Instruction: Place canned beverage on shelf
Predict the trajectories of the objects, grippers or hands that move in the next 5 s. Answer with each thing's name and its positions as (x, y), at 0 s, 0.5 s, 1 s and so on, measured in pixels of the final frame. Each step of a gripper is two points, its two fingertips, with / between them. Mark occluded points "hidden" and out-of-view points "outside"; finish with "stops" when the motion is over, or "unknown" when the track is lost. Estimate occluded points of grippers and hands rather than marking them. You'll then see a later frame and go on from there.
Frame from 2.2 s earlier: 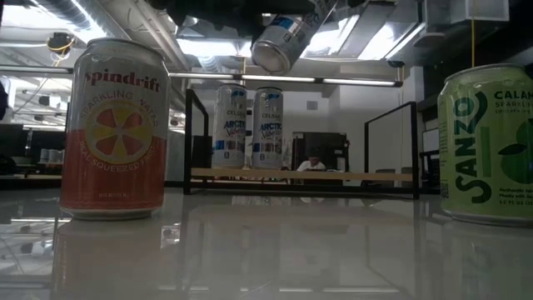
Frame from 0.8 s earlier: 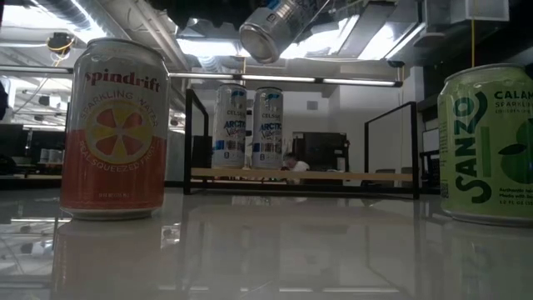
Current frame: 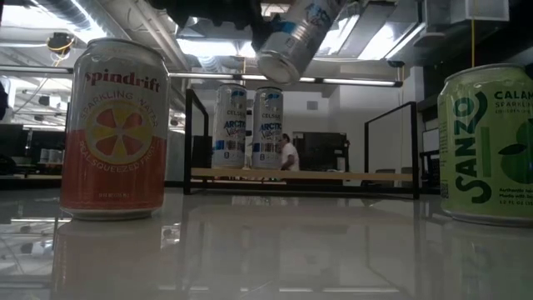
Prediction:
silver Celsius can: (302, 30) (331, 57) (331, 89) (316, 117) (303, 135) stops
robot's left gripper: (310, 29)/outside (281, 76)/(279, 42) (240, 75)/(236, 50) (223, 99)/(218, 79) (232, 98)/(227, 78) (233, 93)/(226, 70) (234, 93)/(226, 70) (234, 93)/(226, 70) (234, 92)/(227, 70) (242, 84)/(236, 61) (243, 82)/(236, 58)
robot's right gripper: outside (345, 15)/(323, 27) (336, 58)/(326, 65) (318, 92)/(314, 96) (303, 110)/(299, 113) (301, 115)/(298, 117) (302, 115)/(298, 117) (302, 115)/(298, 119) (308, 100)/(302, 105) (316, 68)/(308, 79) (312, 32)/(299, 52)

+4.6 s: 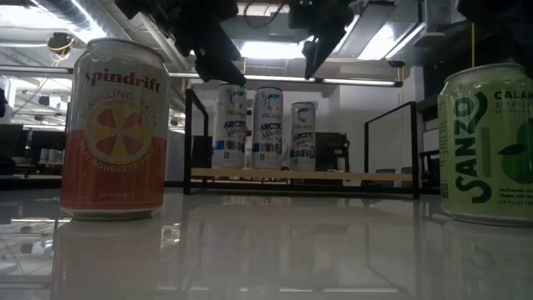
green Sanzo can: (495, 144) (495, 144) (495, 144) (495, 144) (495, 144) (495, 144) (493, 145) (489, 146) (489, 146) (460, 138) (411, 125)
robot's left gripper: (244, 83)/(237, 59) (243, 81)/(235, 56) (241, 76)/(231, 50) (238, 69)/(222, 39) (228, 55)/(202, 17) (224, 50)/(195, 10) (227, 53)/(201, 17) stops
robot's right gripper: (317, 63)/(308, 75) (312, 25)/(299, 45) outside/(316, 1) outside outside/(477, 36) outside/(482, 94) (520, 106)/(461, 121) (488, 102)/(440, 117) (488, 103)/(440, 118) (489, 105)/(446, 118) (447, 110)/(422, 124)

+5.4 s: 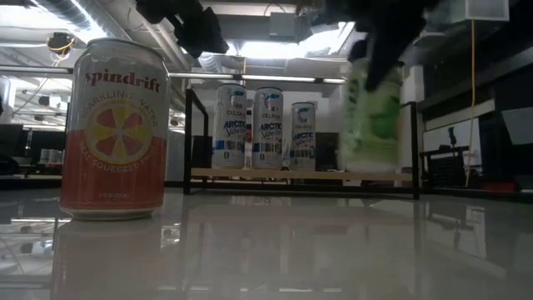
green Sanzo can: (371, 114) (353, 118) (335, 121) (317, 125) (317, 139) stops
robot's left gripper: (225, 53)/(198, 16) (225, 26)/outside (227, 30)/outside (230, 31)/outside stops
robot's right gripper: (366, 86)/(356, 101) (317, 69)/(317, 80) (317, 84)/(319, 93) (310, 103)/(312, 109) (308, 122)/(310, 126) (308, 123)/(310, 127) (309, 124)/(311, 129) (309, 124)/(311, 129) (315, 126)/(317, 130) (322, 126)/(323, 129) (323, 76)/(325, 85)

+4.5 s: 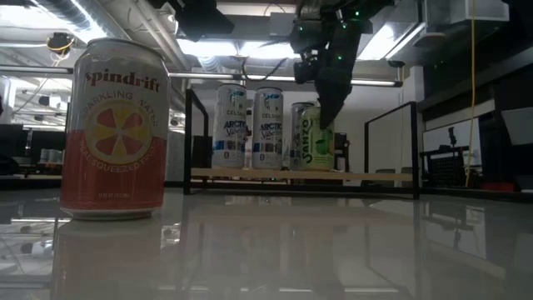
robot's left gripper: (231, 30)/outside (231, 30)/outside (196, 36)/outside (111, 5)/outside (48, 26)/outside (59, 32)/outside (62, 32)/outside stops
robot's right gripper: (322, 126)/(323, 129) (323, 76)/(325, 85) (305, 30)/(311, 58) outside/(270, 2) outside outside outside/(140, 2) outside/(144, 30) (95, 19)/(148, 64) (73, 37)/(133, 81) (57, 79)/(123, 109)

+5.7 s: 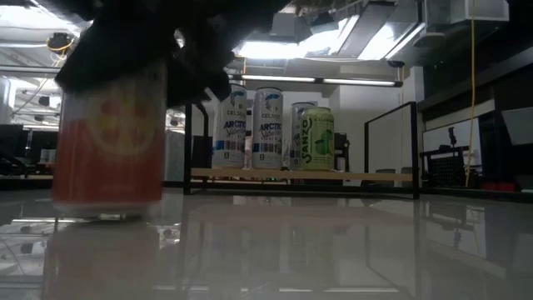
white and orange Spindrift can: (112, 124) (185, 69) (269, 38) (332, 0) (367, 11) (359, 64) (358, 91) (356, 118) (357, 128) stops
robot's left gripper: (86, 14)/outside outside outside outside (216, 29)/(204, 7) (176, 50)/(162, 31) (160, 63)/(144, 45) (153, 71)/(135, 55) stops
robot's right gripper: (57, 65)/(113, 97) (131, 34)/(165, 70) (237, 1)/(247, 34) outside outside/(355, 4) (351, 43)/(349, 56) (345, 85)/(345, 95) (346, 101)/(347, 112) (346, 115)/(347, 123) stops

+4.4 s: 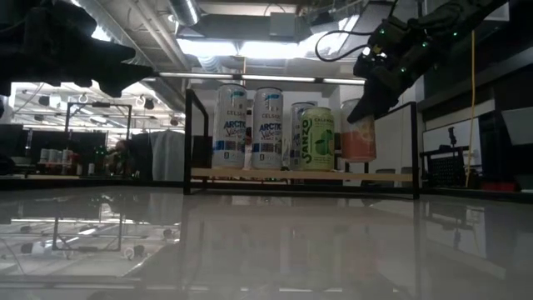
white and orange Spindrift can: (358, 130) (359, 130) (359, 130) (354, 139) stops
robot's right gripper: (347, 118)/(349, 124) (348, 118)/(349, 125) (348, 119)/(349, 125) (348, 118)/(349, 126) (350, 67)/(349, 81) (367, 32)/(356, 51) (371, 42)/(360, 59) (419, 40)/(402, 58) (445, 38)/(424, 60) (429, 48)/(410, 73) (413, 76)/(405, 97)

